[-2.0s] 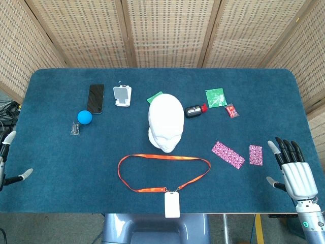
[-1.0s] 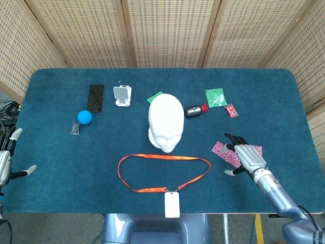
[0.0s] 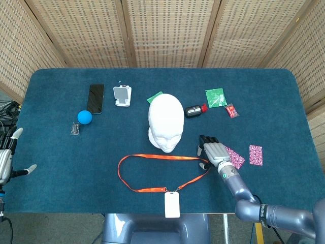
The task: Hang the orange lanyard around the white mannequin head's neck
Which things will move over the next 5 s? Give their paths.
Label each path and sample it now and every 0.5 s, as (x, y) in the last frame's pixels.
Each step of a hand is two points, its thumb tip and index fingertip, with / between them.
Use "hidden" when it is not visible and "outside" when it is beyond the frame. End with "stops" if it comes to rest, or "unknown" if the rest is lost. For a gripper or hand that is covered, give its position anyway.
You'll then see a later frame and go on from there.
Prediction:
orange lanyard with white badge: (166, 183) (166, 183) (166, 183) (166, 184) (166, 184) (166, 184) (166, 184) (166, 185) (166, 184) (167, 182) (167, 170)
left robot hand: (36, 165)/(22, 129) (36, 165)/(22, 128) (48, 163)/(39, 126) (90, 159)/(92, 130) (121, 160)/(126, 145) (132, 160)/(135, 153) (134, 160)/(136, 156) (135, 160)/(136, 157) (134, 156)/(135, 154) (135, 151)/(136, 149) (135, 137)/(135, 135)
right robot hand: (200, 164)/(199, 155) (198, 160)/(198, 156) (198, 160)/(198, 158) (198, 163)/(198, 160) (197, 163)/(197, 161) (197, 163)/(197, 161) (197, 162)/(197, 160) (197, 163)/(197, 161) (197, 164)/(197, 162) (197, 162)/(197, 160) (194, 150)/(194, 147)

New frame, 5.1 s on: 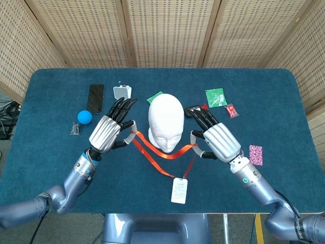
orange lanyard with white badge: (167, 167) (164, 132) (162, 121) (164, 114) (166, 117) (168, 125) stops
left robot hand: (135, 134)/(135, 132) (129, 111)/(129, 108) (128, 103)/(128, 101) (129, 100)/(127, 87) (126, 103)/(121, 69) (112, 105)/(102, 66) (77, 118)/(63, 78) (56, 139)/(40, 99) (54, 147)/(39, 108) (55, 147)/(41, 109) (55, 146)/(41, 109)
right robot hand: (193, 147)/(193, 144) (192, 118)/(191, 115) (195, 101)/(194, 98) (197, 88)/(198, 85) (200, 88)/(204, 73) (216, 95)/(226, 62) (252, 109)/(254, 86) (254, 140)/(246, 126) (231, 154)/(220, 140) (214, 152)/(203, 138) (209, 153)/(199, 140)

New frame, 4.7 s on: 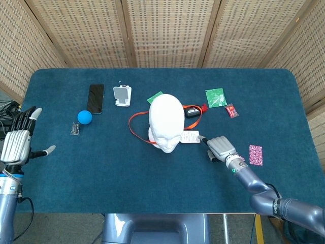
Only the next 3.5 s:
orange lanyard with white badge: (168, 125) (169, 128) (171, 131) (171, 138) (169, 150) (170, 161) stops
left robot hand: (55, 146)/(41, 109) (55, 146)/(41, 108) (55, 146)/(42, 108) (56, 146)/(42, 108) (56, 146)/(42, 108) (56, 146)/(42, 108) (54, 147)/(40, 109) (48, 155)/(31, 118)
right robot hand: (209, 151)/(199, 137) (208, 154)/(199, 141) (208, 158)/(198, 147) (207, 171)/(196, 161) (202, 190)/(190, 181) (198, 203)/(184, 196) (200, 185)/(185, 176) (247, 168)/(242, 136)

